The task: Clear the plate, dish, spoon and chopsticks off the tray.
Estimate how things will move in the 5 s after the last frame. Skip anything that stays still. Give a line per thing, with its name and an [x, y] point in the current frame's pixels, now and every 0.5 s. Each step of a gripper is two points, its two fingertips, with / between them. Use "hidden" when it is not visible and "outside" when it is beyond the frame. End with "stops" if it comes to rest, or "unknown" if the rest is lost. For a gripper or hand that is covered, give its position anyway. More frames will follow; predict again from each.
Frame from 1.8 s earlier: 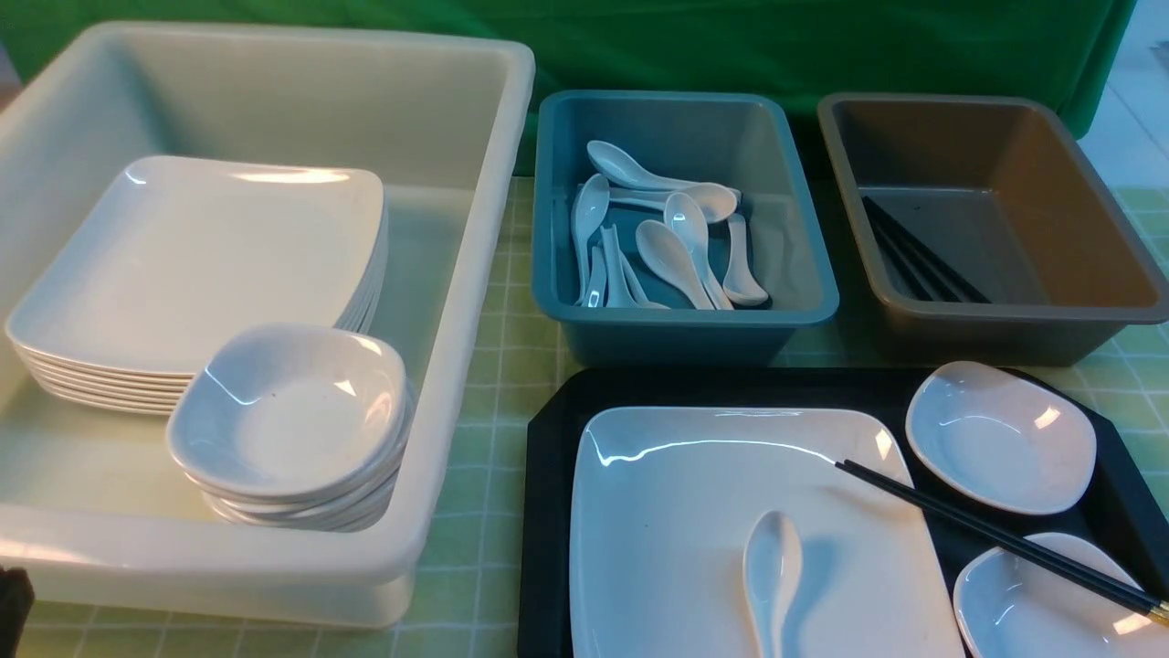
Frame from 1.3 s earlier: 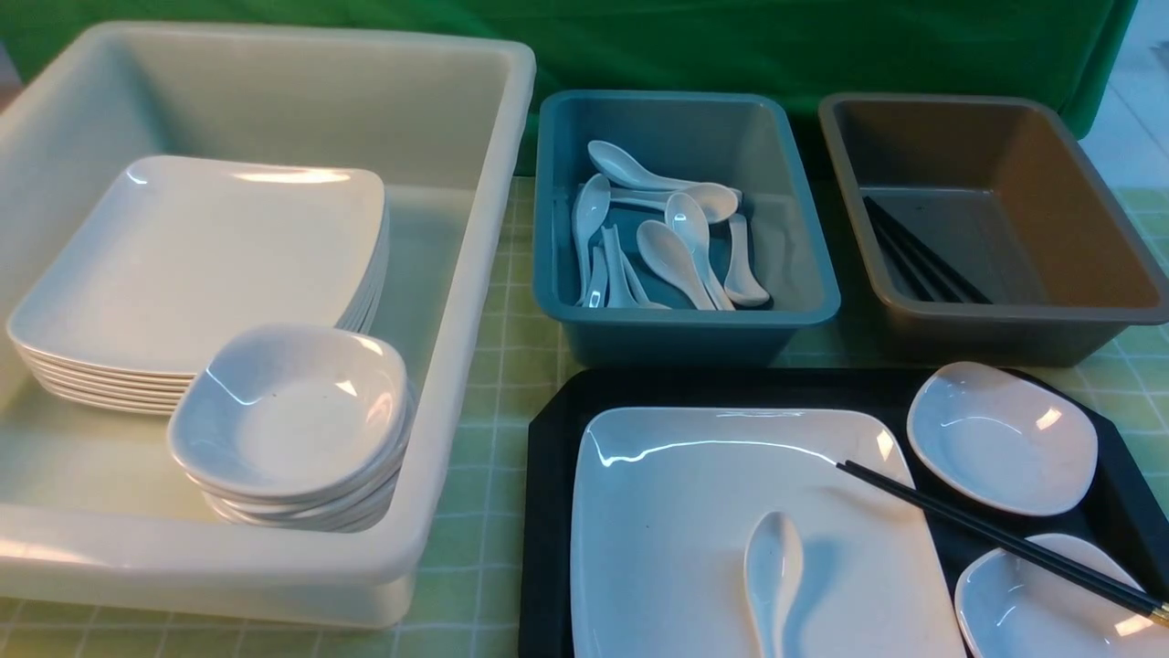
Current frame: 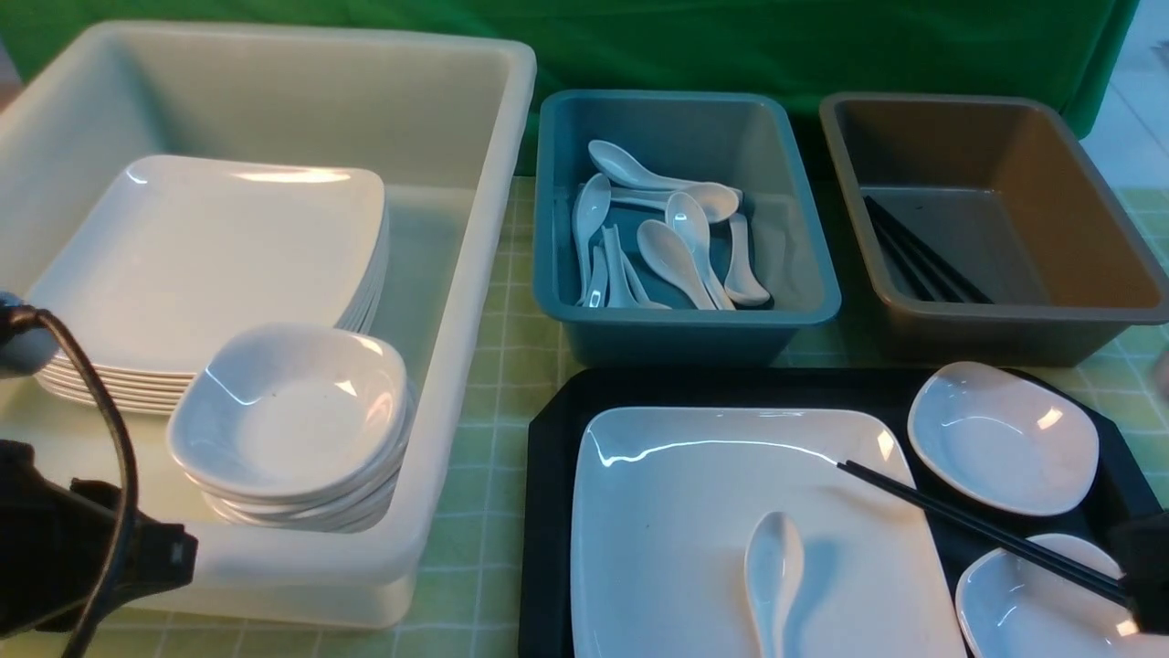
black chopsticks: [1008, 541] [1008, 541] [1008, 541] [1012, 533] [1030, 495] [1048, 457] [1071, 160] [974, 203] [942, 254] stops
robot's left gripper: [180, 552]/[183, 552] [249, 538]/[251, 538] [568, 549]/[568, 549] [708, 506]/[708, 506] [711, 485]/[711, 485] [743, 390]/[743, 390] [849, 193]/[849, 193] [794, 287]/[794, 287] [652, 463]/[652, 463] outside outside
robot's right gripper: [1143, 538]/[1143, 537] [1033, 561]/[1047, 550] [1054, 558]/[1100, 524] [1041, 604]/[1082, 570] [1060, 603]/[1072, 593] [1084, 529]/[1098, 520] [1048, 143]/[1064, 138] [965, 243]/[1008, 236] [1065, 255]/[1072, 253] outside outside

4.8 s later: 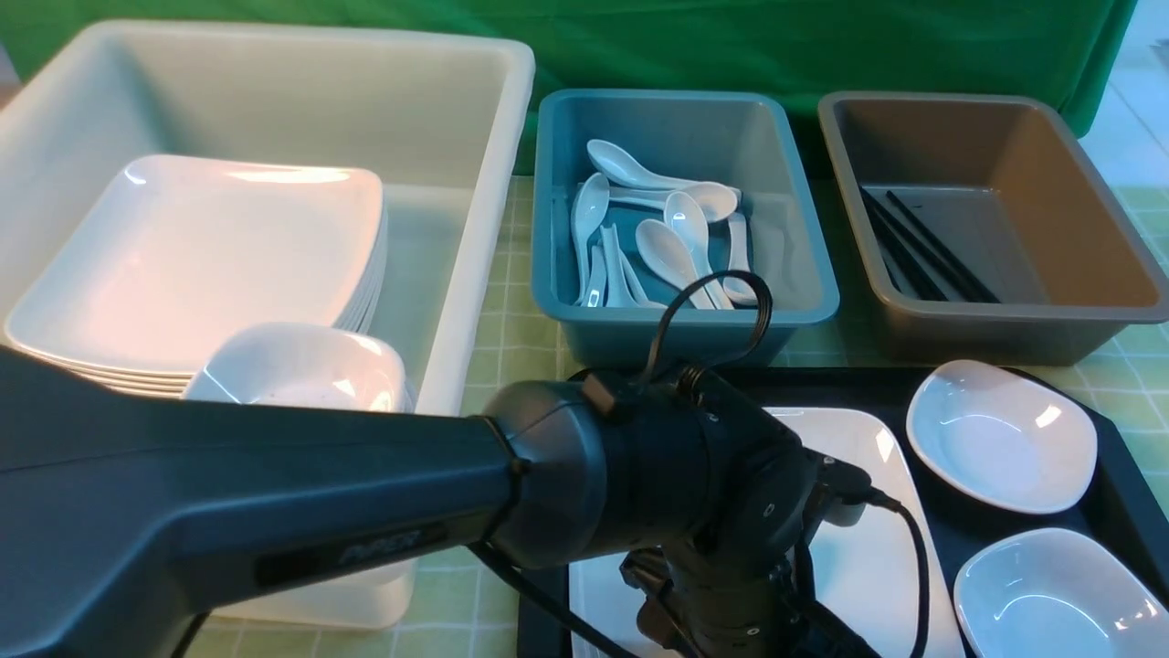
white soup spoon: hidden hidden [703, 88] [703, 181] [703, 250] stops
small white dish: [1063, 603] [1063, 603] [1063, 603] [1063, 603] [1063, 603] [1063, 603] [1063, 603] [1107, 530] [740, 371] [351, 254] [305, 354]
robot's left gripper: [725, 656]/outside outside [748, 195]/[760, 197] [668, 154]/[693, 157] [630, 151]/[644, 154] [626, 267]/[626, 267] [602, 427]/[603, 427] [609, 394]/[610, 394] [150, 138]/[151, 138] outside outside
robot's right gripper: outside outside outside [989, 149]/[990, 149] [1059, 575]/[1064, 570] outside outside [1078, 627]/[1083, 624] [731, 174]/[735, 171] [302, 303]/[306, 299] [284, 413]/[297, 396]

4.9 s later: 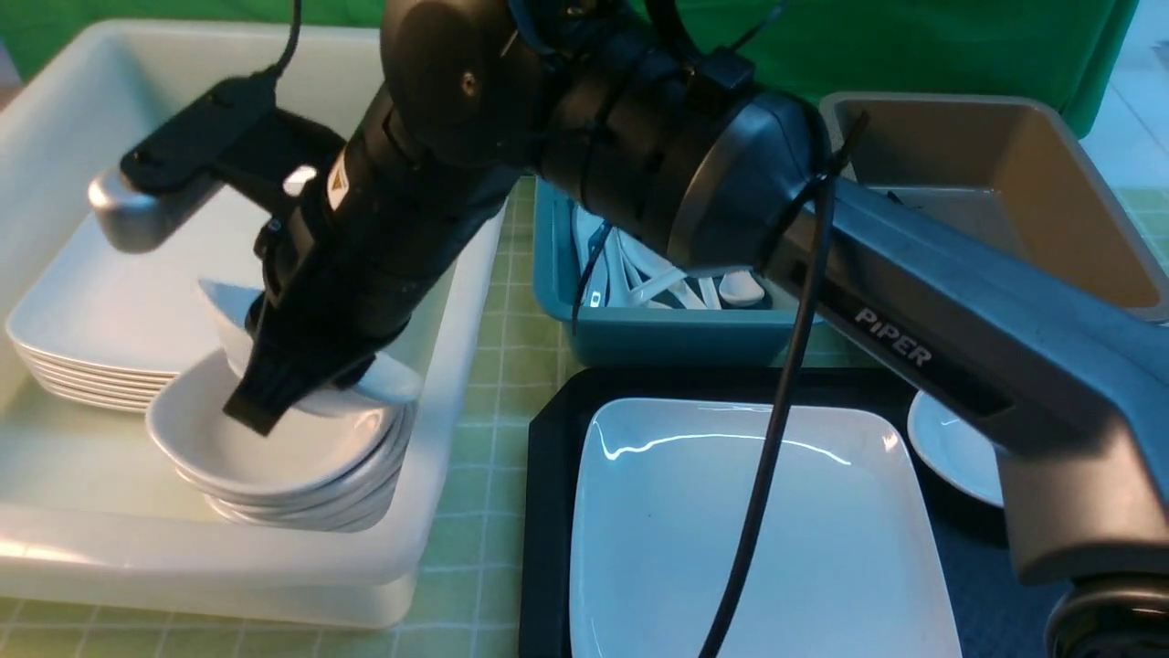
small white dish: [307, 349] [296, 371] [286, 393] [281, 402] stops
small white dish: [1001, 437] [1001, 437] [1001, 437] [1001, 437] [1010, 441] [1019, 399] [852, 325] [448, 313] [290, 351] [283, 395] [283, 395]
robot's left gripper: outside outside [203, 311]/[203, 312] [608, 404]/[609, 405] [651, 385]/[651, 386] [650, 384]/[651, 385] [502, 169]/[503, 169] outside outside [135, 230]/[136, 230] [211, 303]/[212, 303]
robot's right gripper: [279, 390]/[287, 380] [263, 444]/[302, 397] [634, 141]/[638, 137] [981, 485]/[1043, 445] [957, 539]/[1006, 491] [987, 491]/[996, 483] [834, 168]/[838, 166] [271, 291]/[275, 287] [239, 404]/[278, 356] [708, 146]/[711, 144] [897, 440]/[945, 441]

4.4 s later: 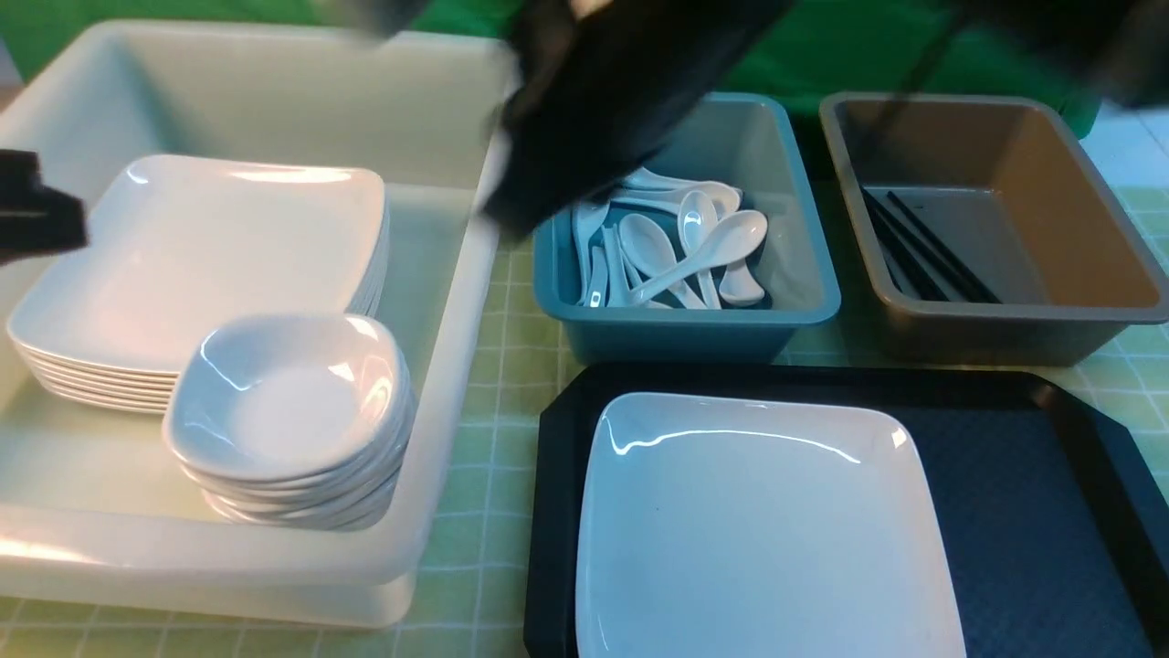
white square plate: [763, 541] [759, 540] [754, 539] [763, 480] [779, 382] [707, 212] [447, 60] [214, 108] [172, 157] [193, 201] [218, 244]
robot's left gripper: [72, 217]/[73, 217] [230, 298]/[230, 298] [190, 295]/[191, 295] [188, 293]/[189, 293] [396, 272]/[396, 272] [346, 115]/[347, 115] outside outside outside outside outside
robot's right gripper: [524, 202]/[532, 192] [925, 423]/[959, 422] [855, 447]/[896, 450] [875, 416]/[888, 416] [929, 269]/[933, 269] outside outside outside [267, 23]/[272, 21] [263, 30]/[291, 21] [254, 63]/[294, 44]

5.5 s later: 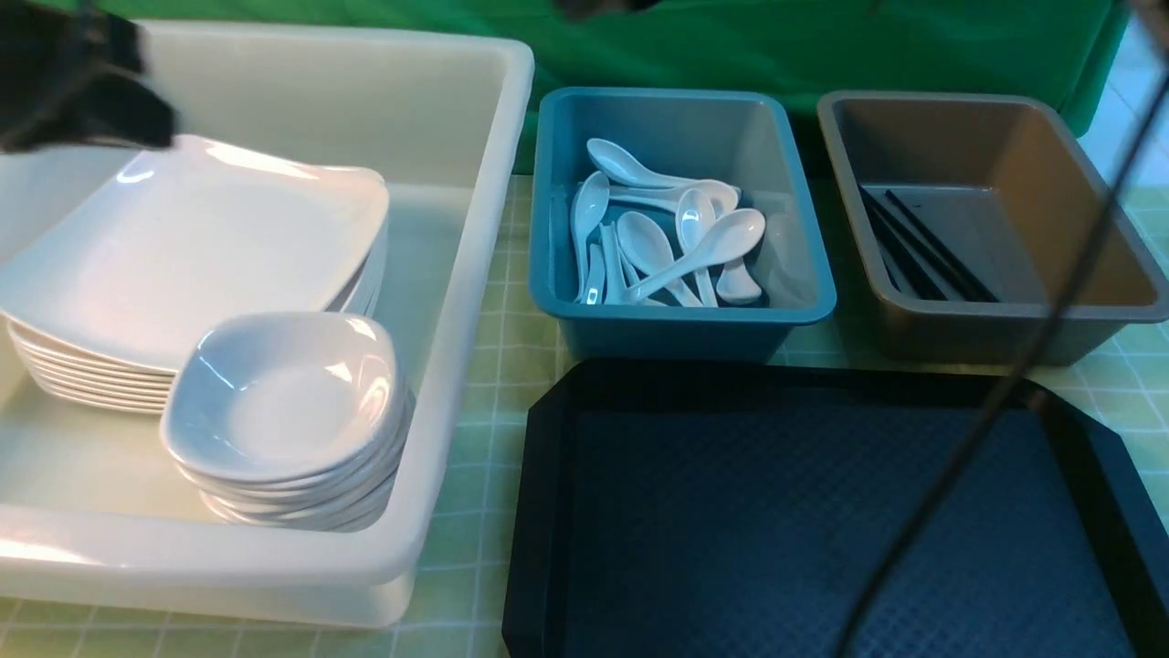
robot's left gripper: [187, 132]/[188, 132] [401, 175]/[402, 175] [403, 210]/[404, 210] [409, 29]/[410, 29] [178, 8]/[179, 9] [25, 383]/[27, 383] [9, 393]/[11, 394] outside outside [3, 597]/[4, 597] [2, 597]/[4, 597]
robot's right gripper: outside [878, 122]/[880, 121] [909, 92]/[912, 91] [1080, 1]/outside outside outside outside outside outside outside outside

